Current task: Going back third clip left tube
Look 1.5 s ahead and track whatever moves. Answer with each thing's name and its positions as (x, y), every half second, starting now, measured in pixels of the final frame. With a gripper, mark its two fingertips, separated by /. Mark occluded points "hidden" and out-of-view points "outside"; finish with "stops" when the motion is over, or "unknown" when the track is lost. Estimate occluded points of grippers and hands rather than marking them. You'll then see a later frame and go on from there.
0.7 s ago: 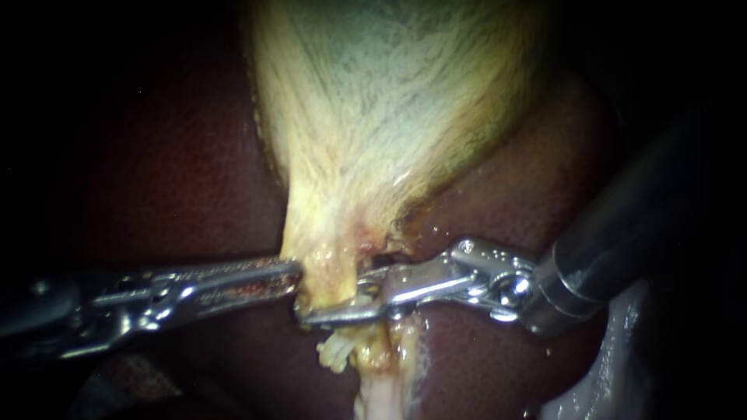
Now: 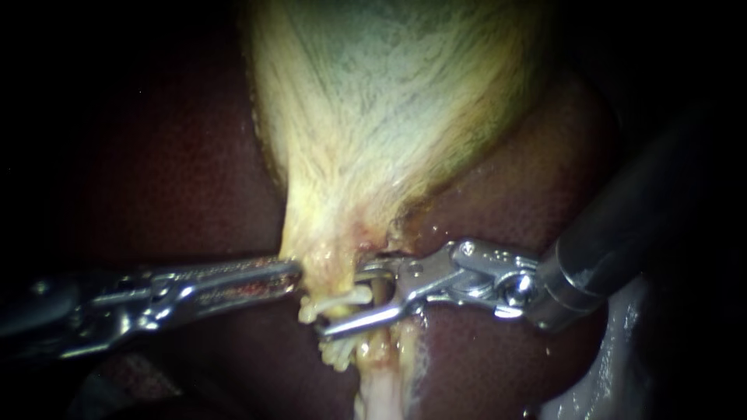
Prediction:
right gripper: (320, 333)/(326, 281) (373, 313)/(367, 255) (434, 301)/(421, 235) (455, 293)/(444, 224)

